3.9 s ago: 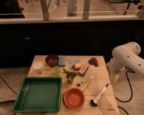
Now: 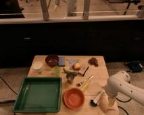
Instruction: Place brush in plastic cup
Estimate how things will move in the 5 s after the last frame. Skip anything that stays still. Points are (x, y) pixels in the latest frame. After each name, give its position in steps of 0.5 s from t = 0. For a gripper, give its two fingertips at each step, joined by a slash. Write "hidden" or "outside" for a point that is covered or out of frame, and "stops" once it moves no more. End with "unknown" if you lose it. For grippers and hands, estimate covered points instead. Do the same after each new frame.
white dish brush with black bristles: (99, 96) (99, 96) (99, 96) (99, 96) (99, 95) (98, 93) (96, 91) (95, 89) (94, 87) (92, 85) (91, 83)
robot gripper: (111, 107)/(103, 92) (112, 108)/(104, 92) (111, 109)/(104, 93) (111, 108)/(103, 93) (109, 106)/(101, 91) (107, 103)/(99, 89) (105, 100)/(98, 87) (102, 96)/(97, 86) (100, 93)/(95, 84) (98, 90)/(94, 82) (96, 86)/(92, 80)

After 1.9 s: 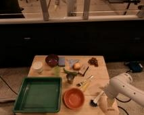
white dish brush with black bristles: (99, 96) (98, 94) (97, 92) (95, 90) (94, 88) (93, 86) (91, 84) (90, 82) (89, 80) (87, 78) (85, 78)
robot gripper: (109, 107)/(101, 91) (107, 104)/(100, 90) (105, 100)/(98, 88) (103, 97)/(97, 86) (101, 94)/(95, 84) (98, 90)/(94, 82) (96, 87)/(92, 81) (94, 84)/(91, 79) (92, 80)/(89, 77) (90, 79)/(88, 76) (88, 78)/(86, 76)

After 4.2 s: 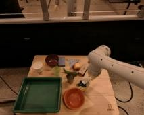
white dish brush with black bristles: (88, 79) (86, 78) (85, 78) (83, 77) (81, 77) (80, 76) (78, 76) (76, 75) (75, 75) (73, 74) (71, 74)
robot gripper: (91, 79)/(89, 77) (89, 78)/(87, 76) (87, 78)/(85, 75) (86, 77)/(84, 75) (84, 76)/(82, 74) (82, 75)/(80, 73) (80, 75)/(78, 73) (79, 74)/(76, 72) (77, 73)/(75, 72) (75, 73)/(73, 71) (74, 72)/(71, 70)

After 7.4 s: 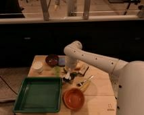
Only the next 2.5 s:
white dish brush with black bristles: (69, 73) (69, 73) (69, 73) (66, 71) (61, 70) (59, 69)
robot gripper: (70, 72)/(68, 71) (70, 72)/(68, 71) (71, 72)/(67, 70) (69, 71)/(63, 68) (67, 70)/(57, 66) (67, 70)/(55, 65)

